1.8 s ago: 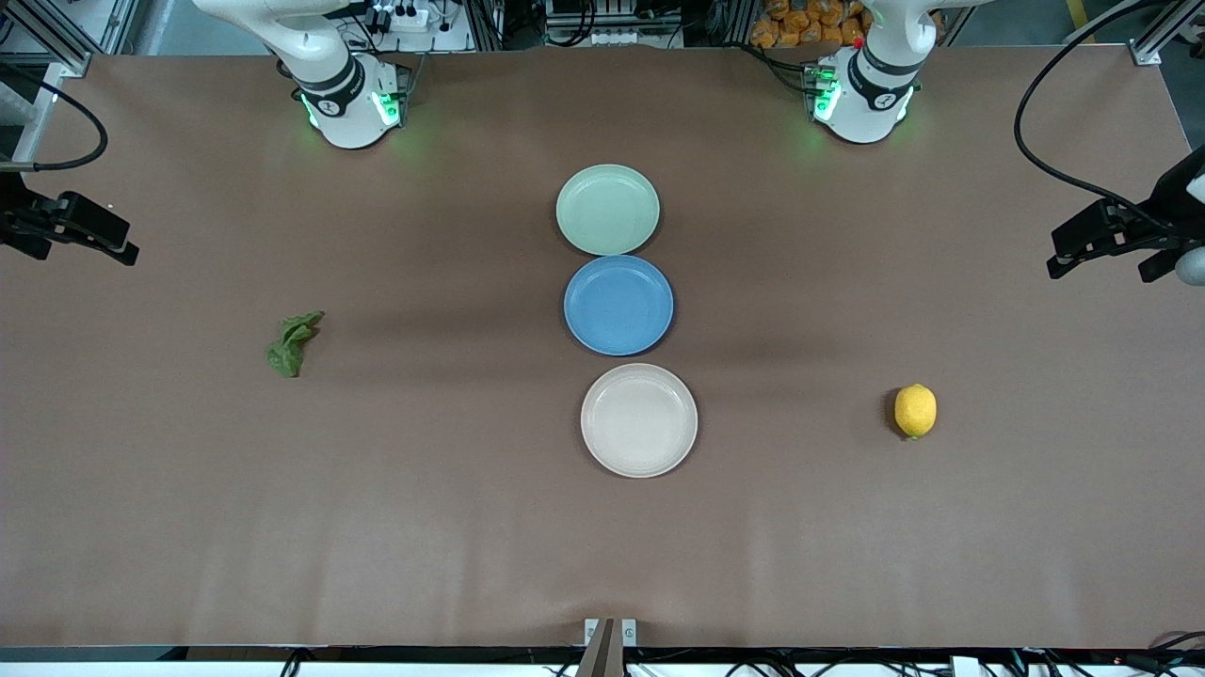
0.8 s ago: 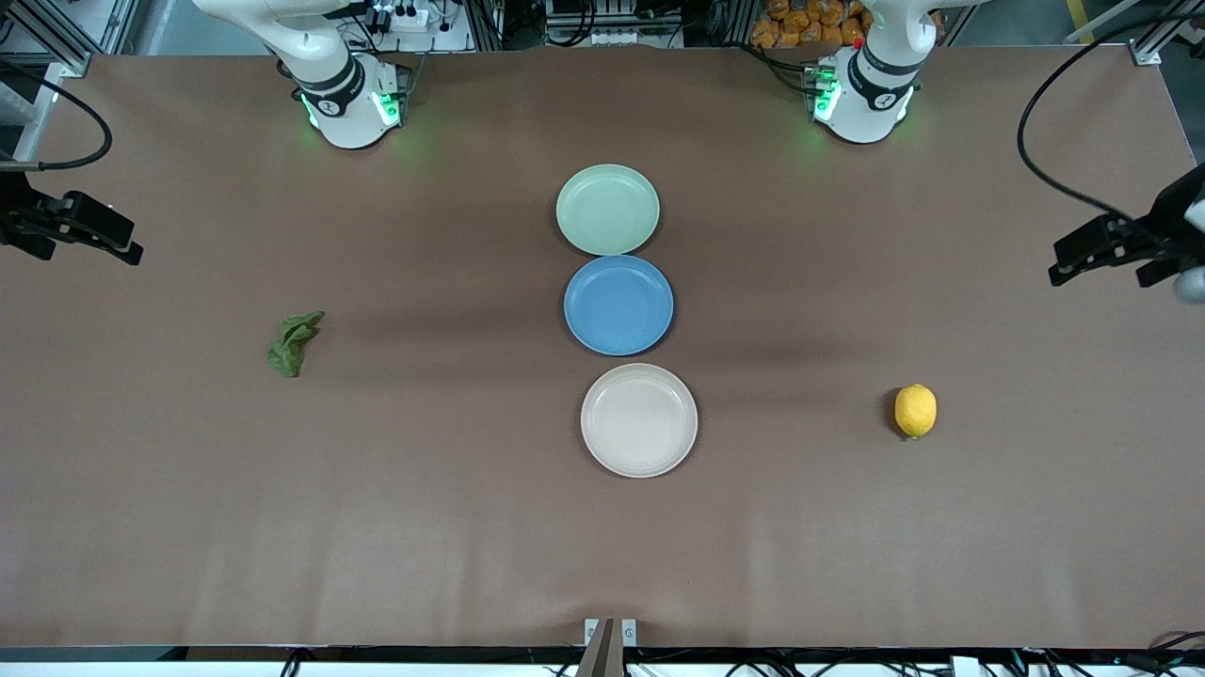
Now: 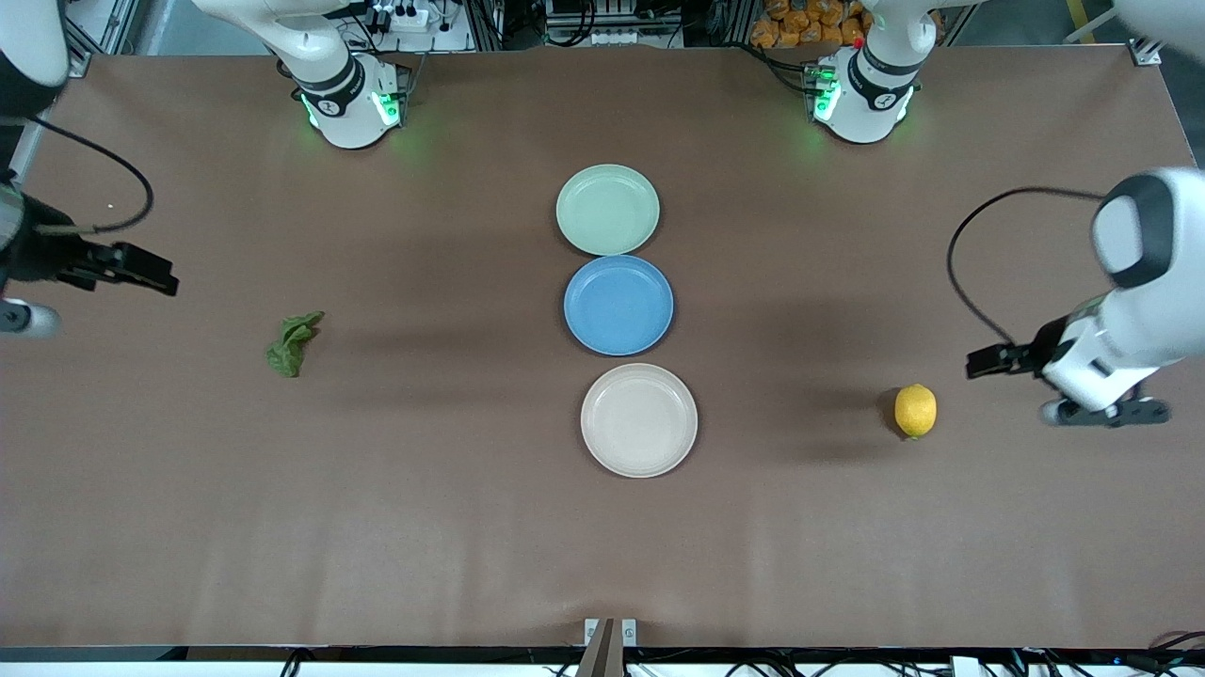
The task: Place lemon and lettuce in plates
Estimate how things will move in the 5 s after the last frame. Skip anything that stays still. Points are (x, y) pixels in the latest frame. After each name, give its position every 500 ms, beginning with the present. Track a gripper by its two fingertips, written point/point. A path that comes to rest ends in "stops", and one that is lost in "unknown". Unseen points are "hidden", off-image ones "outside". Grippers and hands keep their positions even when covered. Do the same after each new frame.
yellow lemon: (915, 410) (915, 410) (915, 410) (913, 411) (900, 416) (860, 430) (802, 434) (708, 413) (681, 411) (678, 415) (672, 416)
robot's left gripper: (971, 374)/(1031, 372) (921, 406)/(973, 406) (888, 413)/(936, 413) (886, 411)/(931, 410) (890, 412)/(923, 412) (872, 433)/(908, 436) (772, 426)/(810, 429) (682, 405)/(718, 402) (654, 409)/(689, 405) stops
robot's right gripper: (100, 284)/(175, 289) (134, 329)/(197, 334) (167, 349)/(223, 353) (207, 355)/(258, 360) (234, 343)/(282, 348) (245, 345)/(291, 350) (262, 355)/(305, 362) (262, 356)/(303, 364) (265, 355)/(300, 365) (268, 357)/(295, 365) (280, 362)/(284, 363)

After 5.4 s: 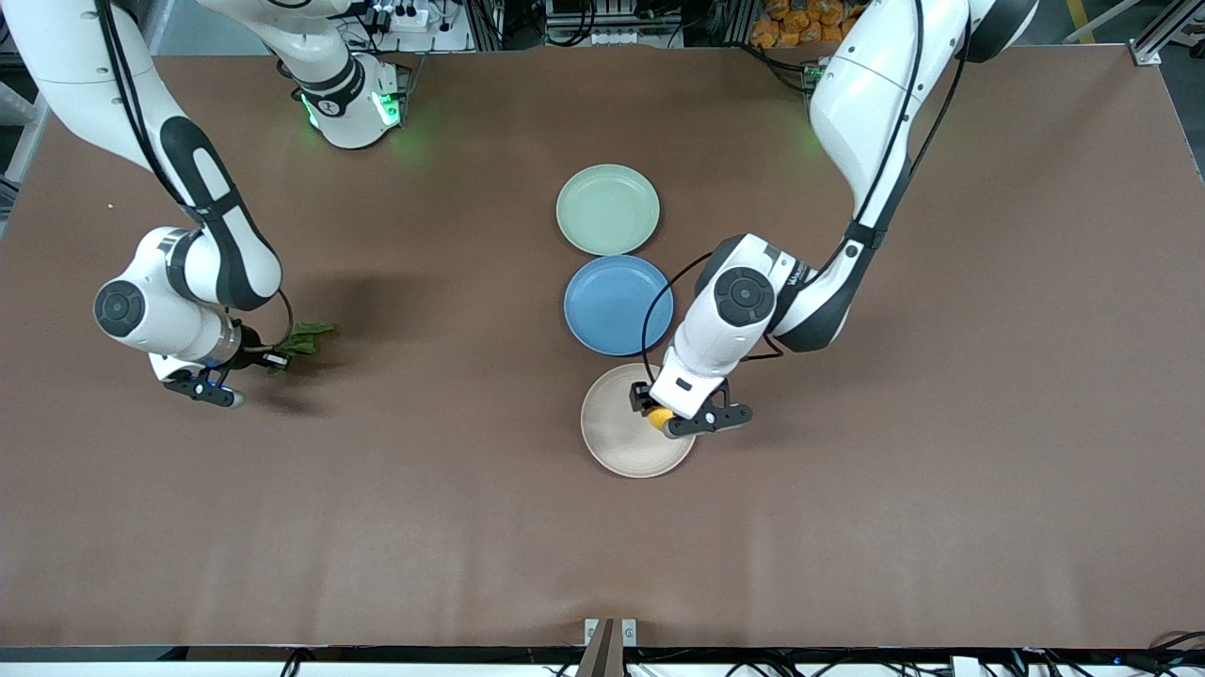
green lettuce leaf: (299, 344) (296, 354) (328, 358) (387, 347) (448, 301) (506, 247) (563, 201) (599, 199) (605, 203) (605, 210) (602, 217)
robot's left gripper: (644, 411)/(678, 405) (638, 404)/(671, 398) (625, 411)/(673, 401) (718, 411)/(777, 399) (933, 378)/(999, 357) (1024, 318)/(1099, 304) (1050, 288)/(1128, 275) (1032, 272)/(1109, 262) (995, 263)/(1075, 258) (1007, 251)/(1089, 247) (1011, 251)/(1091, 247)
robot's right gripper: (281, 363)/(283, 363) (273, 372)/(275, 373) (293, 380)/(294, 381) (373, 369)/(374, 370) (433, 323)/(434, 324) (491, 259)/(493, 260) (547, 214)/(549, 214) (576, 208)/(578, 208) (585, 212)/(586, 212) (584, 213)/(596, 215) (567, 208)/(611, 218)

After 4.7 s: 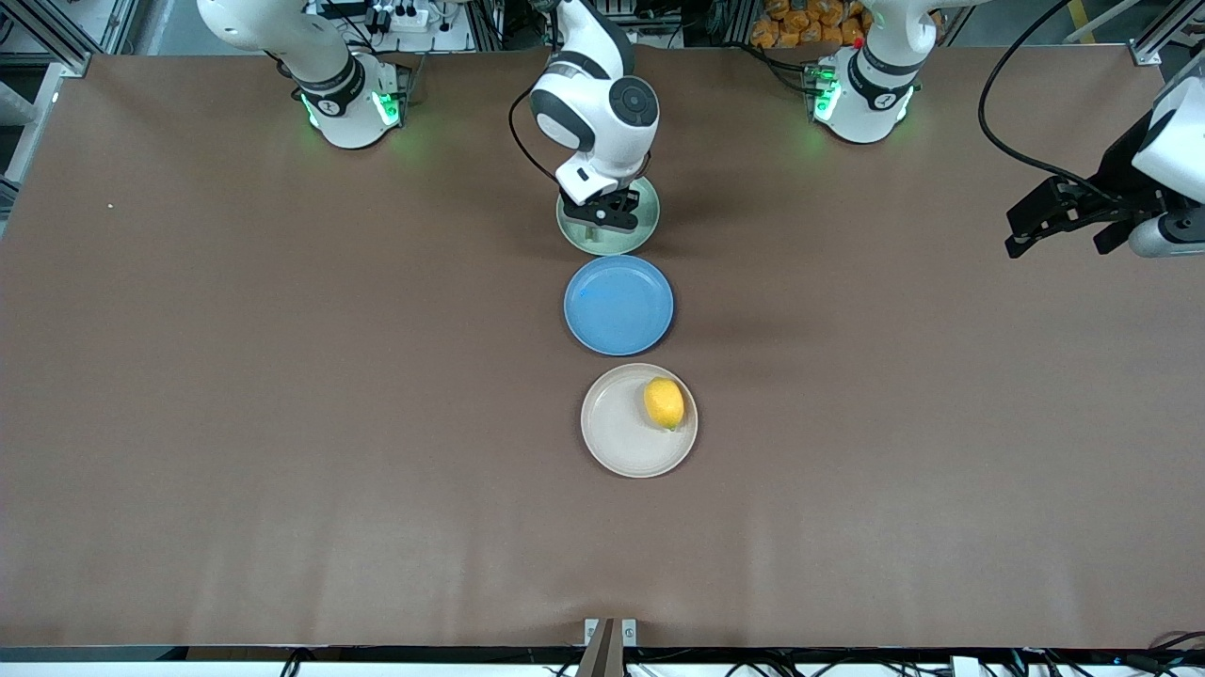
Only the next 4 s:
robot's right gripper: (579, 211)/(604, 216) (559, 214)/(605, 225) (490, 280)/(543, 288) (373, 347)/(433, 346) (286, 359)/(352, 357) (194, 368)/(264, 369) (84, 337)/(157, 344) (48, 271)/(125, 281) (18, 254)/(99, 261)

